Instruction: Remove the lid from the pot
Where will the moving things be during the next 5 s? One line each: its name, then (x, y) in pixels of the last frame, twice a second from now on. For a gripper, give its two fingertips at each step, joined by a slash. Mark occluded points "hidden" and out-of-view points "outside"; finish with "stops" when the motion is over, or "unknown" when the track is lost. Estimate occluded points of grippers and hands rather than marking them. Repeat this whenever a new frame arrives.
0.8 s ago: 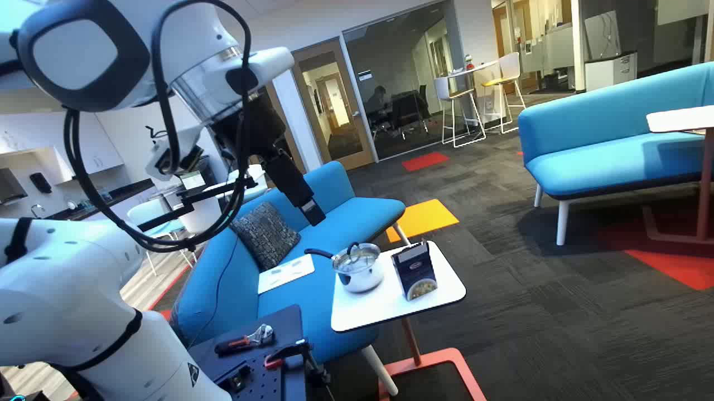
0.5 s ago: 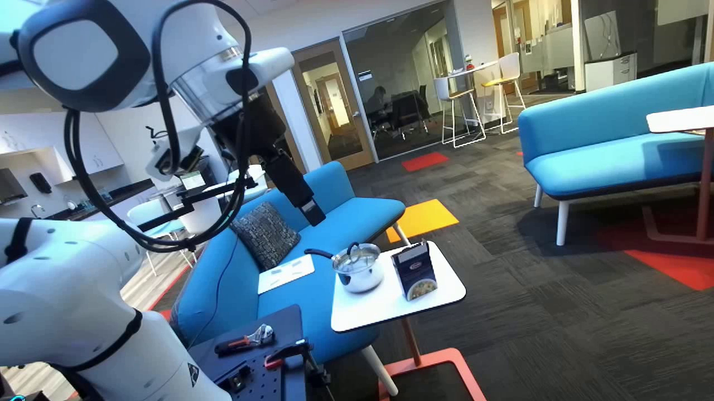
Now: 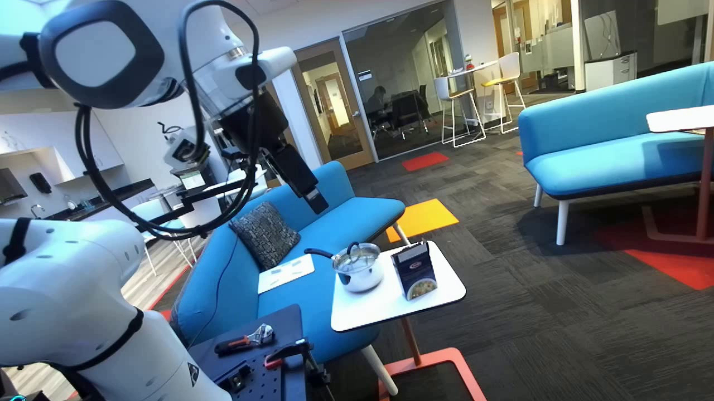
gripper: (323, 209)/(305, 195) (334, 184)/(315, 182) (338, 189)/(320, 188) (339, 188)/(320, 187) (343, 199)/(325, 198) (359, 219)/(343, 217) (362, 239)/(347, 234) (364, 243)/(349, 238) (360, 247)/(351, 243) (356, 247)/(353, 246) (355, 234)/(352, 233)

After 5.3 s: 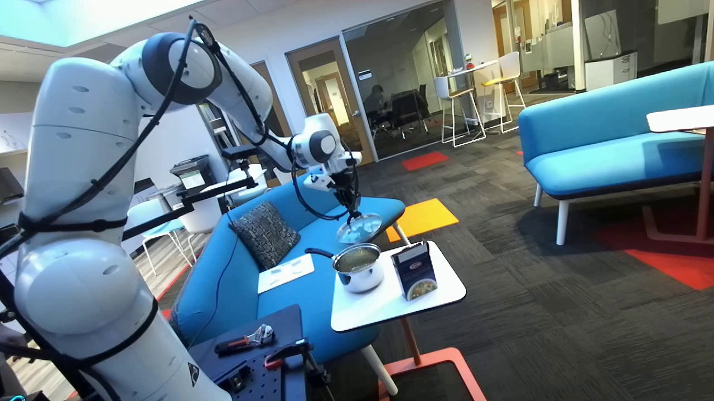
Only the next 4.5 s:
glass pot lid: (359, 227) (390, 212) (407, 222) (411, 238) (408, 249) (405, 255) stops
gripper: (357, 217)/(355, 216) (385, 200)/(382, 200) (404, 211)/(402, 210) (407, 230)/(406, 229) (405, 241)/(403, 239) (406, 246)/(405, 244) (408, 248)/(406, 245) (406, 236)/(398, 228) (392, 210)/(381, 204) (377, 206)/(364, 203)

